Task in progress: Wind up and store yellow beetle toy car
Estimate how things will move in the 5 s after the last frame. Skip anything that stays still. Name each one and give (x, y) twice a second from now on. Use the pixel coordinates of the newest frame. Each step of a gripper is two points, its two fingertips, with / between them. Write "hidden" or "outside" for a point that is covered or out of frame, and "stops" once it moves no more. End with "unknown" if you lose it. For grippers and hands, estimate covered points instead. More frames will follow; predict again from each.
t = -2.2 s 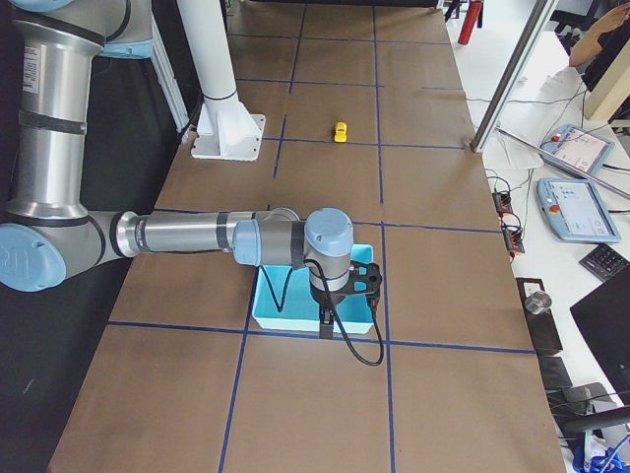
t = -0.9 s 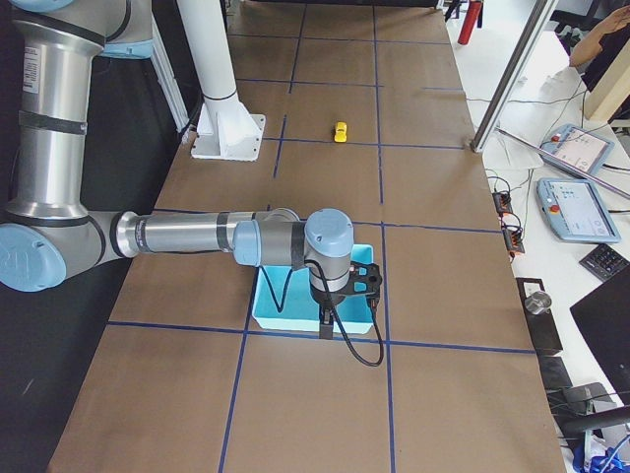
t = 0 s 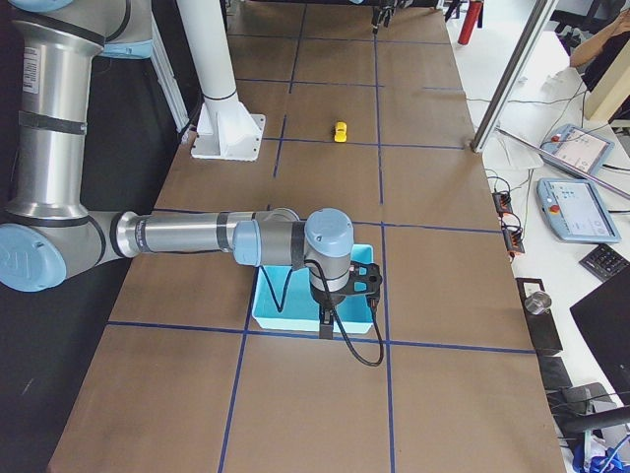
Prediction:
robot's left gripper: (393, 46)/(382, 51) (381, 78)/(365, 79) (367, 104)/(347, 105) (363, 124)/(342, 123) (360, 133)/(338, 130) (356, 137)/(335, 135) (356, 140)/(335, 138) (356, 143)/(335, 142) (354, 144)/(336, 143) stops

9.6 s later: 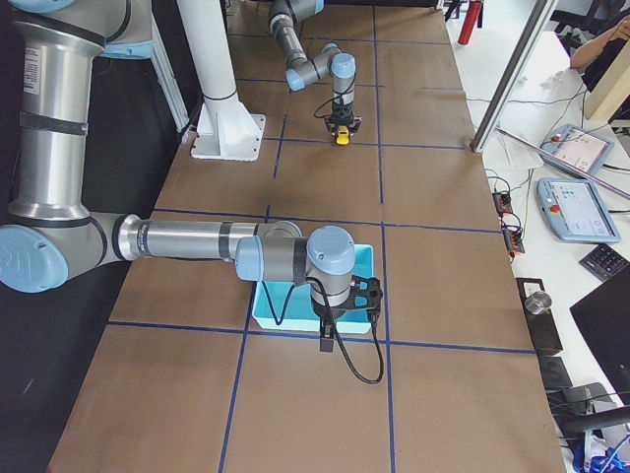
yellow beetle toy car: (343, 135) (342, 133) (341, 131) (341, 128) (341, 127) (340, 125) (340, 123) (338, 120) (337, 118) stops
robot's left gripper: (353, 149)/(341, 148) (352, 147)/(341, 146) (352, 145)/(341, 144) (351, 143)/(340, 142) (352, 140)/(341, 139) (351, 139)/(340, 138) (350, 137)/(339, 136) (349, 135)/(338, 134) (348, 133)/(337, 132) stops

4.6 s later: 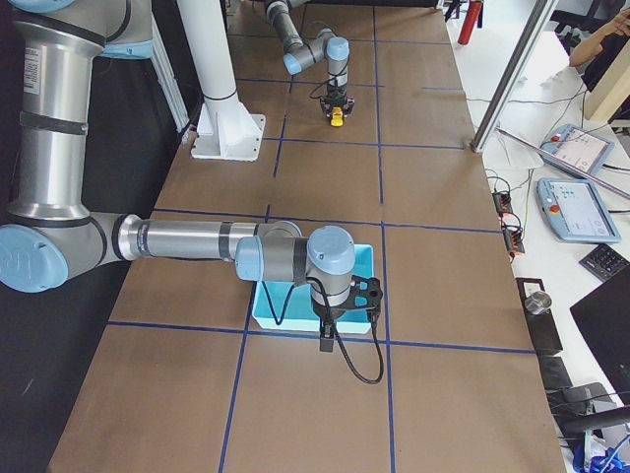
yellow beetle toy car: (337, 116) (336, 116) (336, 115) (336, 114) (336, 114) (336, 117) (335, 136) hidden hidden hidden hidden
robot's left gripper: (348, 131)/(337, 130) (347, 130)/(337, 129) (347, 129)/(336, 129) (347, 128)/(336, 128) (347, 128)/(336, 127) (347, 128)/(335, 127) (351, 126)/(331, 125) (351, 126)/(331, 125) (351, 126)/(331, 125) (355, 121)/(335, 121) (363, 94)/(344, 98)
robot's right gripper: (330, 310)/(327, 345) (330, 310)/(327, 345) (330, 310)/(327, 345) (330, 310)/(327, 345) (330, 310)/(327, 345) (330, 310)/(327, 345) (330, 310)/(327, 345) (330, 310)/(327, 345) (330, 310)/(327, 345) (331, 307)/(329, 342) (338, 297)/(339, 333)

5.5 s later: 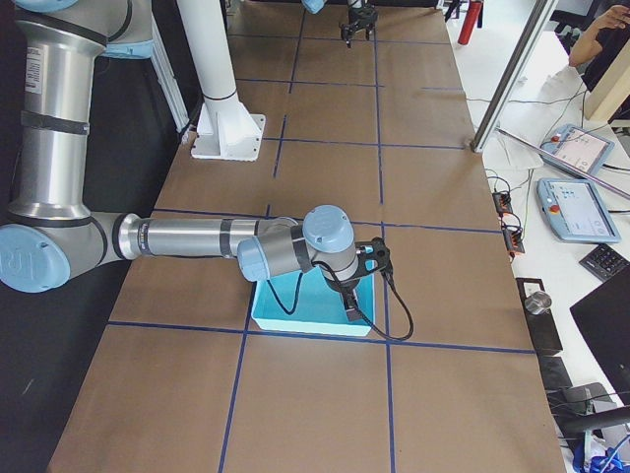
robot's left gripper: (374, 55)/(357, 61) (373, 25)/(361, 33) (358, 8)/(354, 17) (351, 3)/(351, 11) (350, 4)/(350, 12) (352, 3)/(353, 11) (355, 2)/(356, 10) stops
robot's right gripper: (345, 281)/(354, 314) (347, 256)/(361, 285) (341, 234)/(360, 256) (325, 215)/(347, 229) (321, 215)/(348, 219) (322, 218)/(348, 220) (320, 226)/(346, 224) (322, 234)/(348, 231) (322, 237)/(348, 234) (322, 242)/(347, 239) (326, 242)/(344, 240)

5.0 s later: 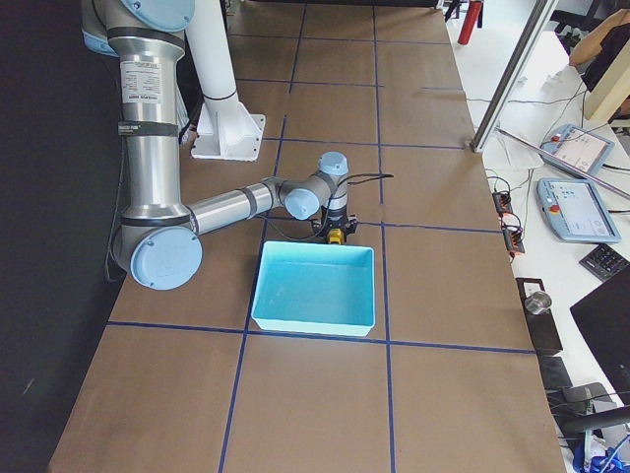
yellow beetle toy car: (336, 237) (329, 235) (323, 232) (317, 238) (314, 270) (312, 295) stops
robot's right gripper: (325, 242)/(345, 240) (329, 230)/(342, 228) (319, 215)/(333, 214) (301, 256)/(316, 256) (304, 288)/(319, 289) (306, 292)/(320, 292) (306, 289)/(320, 290) (303, 287)/(324, 288) (300, 278)/(329, 282) (294, 288)/(323, 304) (281, 304)/(294, 336)

